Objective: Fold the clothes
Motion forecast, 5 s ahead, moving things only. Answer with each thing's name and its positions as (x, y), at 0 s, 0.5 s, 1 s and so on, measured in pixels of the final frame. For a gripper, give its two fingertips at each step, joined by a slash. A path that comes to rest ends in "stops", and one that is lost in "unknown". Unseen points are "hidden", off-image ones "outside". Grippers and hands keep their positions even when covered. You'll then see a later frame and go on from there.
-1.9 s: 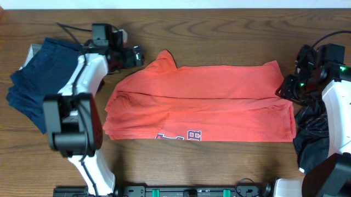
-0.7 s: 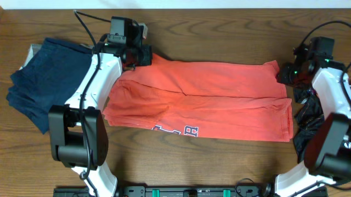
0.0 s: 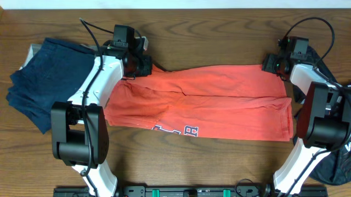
red printed T-shirt: (199, 101) (199, 101) (198, 112) (197, 118) (196, 118) (195, 118) (195, 118) (191, 114) (193, 115) (194, 116) (195, 117)
robot's left gripper: (149, 70)/(149, 69) (149, 70)/(149, 70) (143, 94)/(144, 93) (133, 119)/(141, 118) (132, 103)/(145, 102) (140, 100)/(145, 99) (142, 101)/(143, 101) (133, 71)/(134, 71) (146, 90)/(146, 90) (169, 107)/(169, 107) (144, 98)/(162, 103)
robot's right gripper: (265, 62)/(277, 65) (273, 66)/(273, 66) (294, 82)/(294, 82) (292, 117)/(298, 119) (279, 112)/(286, 115) (276, 113)/(283, 116) stops

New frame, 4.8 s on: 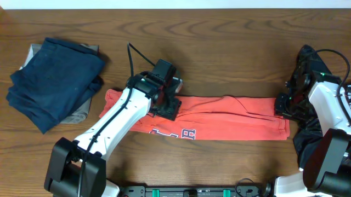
robot's left gripper: (163, 109)/(178, 114) (121, 90)/(140, 91) (123, 96)/(132, 96) (122, 99)/(131, 98) (123, 79)/(124, 79) (117, 84)/(126, 81) (131, 92)/(142, 90) (129, 102)/(130, 102) (119, 118)/(120, 117) (111, 110)/(120, 107) (139, 104)/(148, 102)
robot's right gripper: (276, 114)/(283, 116) (276, 114)/(283, 116) (276, 113)/(283, 116) (276, 113)/(283, 116) (275, 113)/(283, 116) (275, 113)/(283, 116) (275, 113)/(283, 116) (277, 116)/(284, 119) (282, 122)/(291, 125) stops

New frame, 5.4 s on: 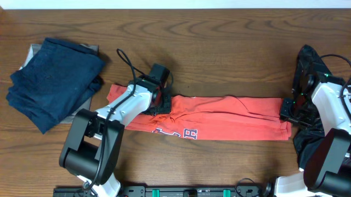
red printed T-shirt: (196, 117) (196, 117) (196, 117) (197, 116) (195, 114) (186, 115) (177, 115) (175, 117) stops
robot's left gripper: (159, 111)/(168, 110) (138, 95)/(156, 94) (118, 92)/(138, 88) (118, 93)/(138, 88) (114, 96)/(133, 91) (114, 100)/(133, 95) (114, 100)/(133, 95) (114, 100)/(133, 95) (108, 104)/(131, 97) (110, 113)/(132, 108) (114, 114)/(133, 109)
robot's right gripper: (282, 121)/(292, 125) (280, 117)/(298, 124) (275, 119)/(295, 129) (280, 124)/(280, 124) (282, 102)/(282, 102) (220, 103)/(222, 102) (196, 113)/(197, 113) (189, 120)/(193, 119) (215, 103)/(222, 102) (235, 102)/(242, 102) (236, 102)/(244, 102)

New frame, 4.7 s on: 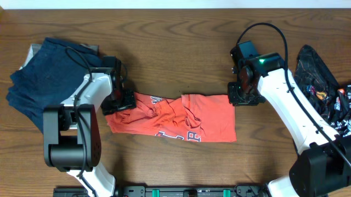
red printed T-shirt: (174, 118) (174, 118) (176, 117) (184, 116) (193, 115) (199, 114) (199, 114) (197, 116) (196, 117) (196, 117) (199, 118)
robot's left gripper: (115, 113)/(132, 109) (114, 114)/(133, 110) (114, 117)/(133, 113) (114, 117)/(133, 113) (124, 116)/(144, 109) (132, 115)/(153, 108) (134, 114)/(154, 107) stops
robot's right gripper: (235, 102)/(243, 102) (237, 102)/(245, 102) (223, 105)/(233, 104) (226, 119)/(228, 119) (256, 114)/(259, 114) (236, 109)/(244, 109) (218, 127)/(221, 126) (213, 128)/(213, 128) (217, 138)/(224, 136) (227, 132)/(235, 130) (245, 131)/(253, 131)

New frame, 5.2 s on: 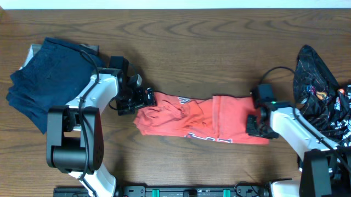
red printed T-shirt: (201, 118) (209, 117) (205, 118) (193, 119) (175, 116) (184, 119) (193, 119) (196, 119) (197, 120) (198, 120) (202, 121)
robot's left gripper: (136, 112)/(157, 105) (144, 117)/(167, 113) (158, 122)/(162, 122) (133, 114)/(134, 114) (133, 98)/(133, 98) (190, 114)/(191, 114) (204, 117)/(205, 117) (211, 123)/(220, 129) (160, 73)/(180, 78) (163, 90)/(180, 93) (168, 113)/(184, 116)
robot's right gripper: (255, 131)/(263, 133) (260, 128)/(270, 130) (260, 128)/(270, 131) (264, 112)/(276, 115) (267, 112)/(279, 115) (267, 113)/(279, 115) (263, 112)/(279, 116) (260, 112)/(276, 116) (229, 106)/(244, 105) (225, 112)/(227, 112) (250, 103)/(253, 103)

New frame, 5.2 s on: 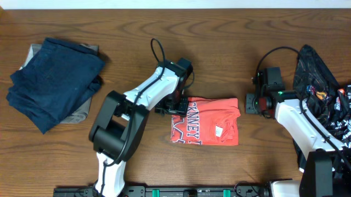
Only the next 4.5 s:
red printed T-shirt: (205, 121) (205, 121) (205, 122) (214, 119) (223, 117) (223, 117) (223, 116) (193, 89) (140, 71) (85, 70)
robot's left gripper: (166, 116)/(182, 119) (169, 79)/(193, 82) (170, 97)/(191, 100) (169, 123)/(170, 123) (175, 101)/(193, 104) (199, 92)/(218, 99) (214, 105)/(219, 107) (202, 92)/(203, 92) (85, 44)/(86, 43) (26, 76)/(43, 60)
robot's right gripper: (249, 106)/(255, 107) (231, 118)/(241, 118) (210, 134)/(215, 132) (239, 119)/(240, 119) (250, 110)/(262, 109) (246, 108)/(266, 107) (244, 113)/(264, 111) stops

